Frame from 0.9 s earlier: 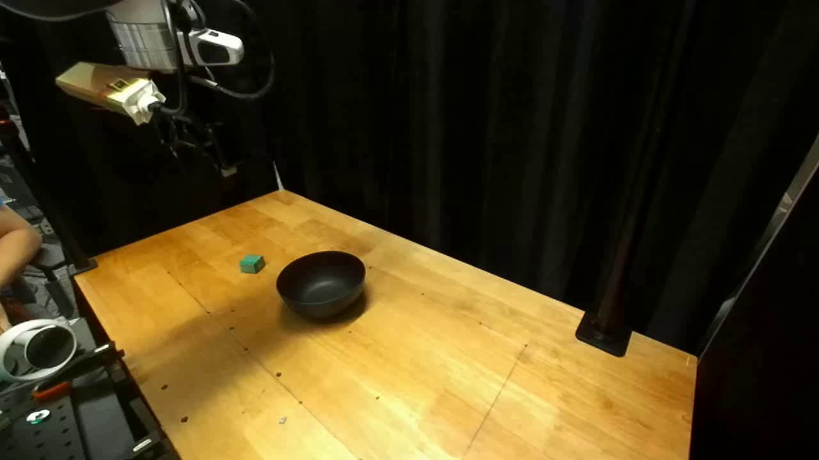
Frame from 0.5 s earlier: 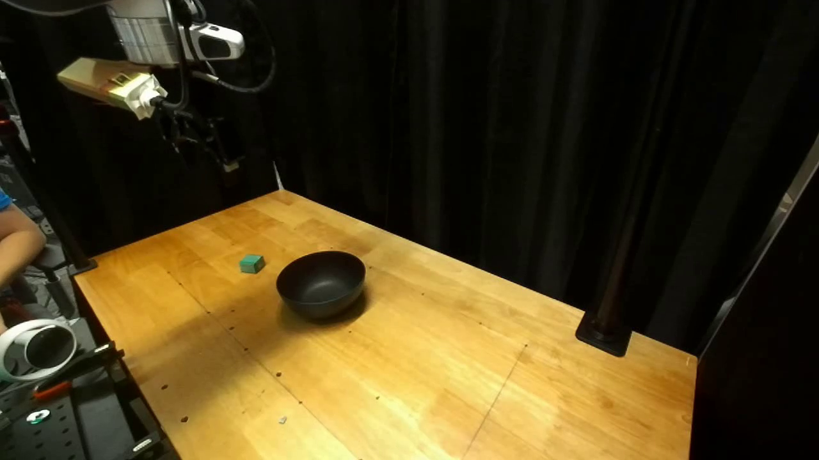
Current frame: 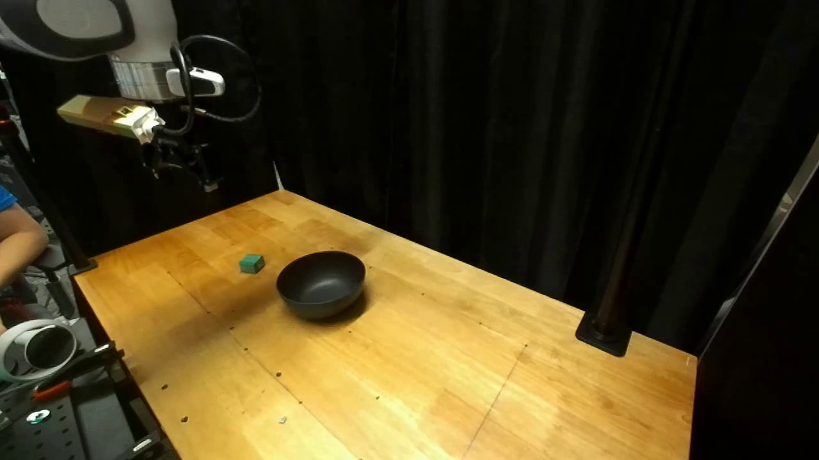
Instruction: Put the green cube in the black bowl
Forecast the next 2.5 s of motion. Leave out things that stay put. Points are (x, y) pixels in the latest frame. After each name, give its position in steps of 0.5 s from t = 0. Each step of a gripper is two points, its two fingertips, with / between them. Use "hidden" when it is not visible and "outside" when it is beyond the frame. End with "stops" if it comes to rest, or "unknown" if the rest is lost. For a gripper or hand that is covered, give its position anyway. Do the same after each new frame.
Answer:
green cube: (252, 263) (252, 263) (252, 263) (252, 263) (254, 252) (260, 231)
gripper: (212, 203)/(174, 193) (212, 224)/(177, 218) (247, 248)/(215, 245) (268, 269)/(240, 267) (263, 262)/(248, 261) (280, 227)/(265, 226)

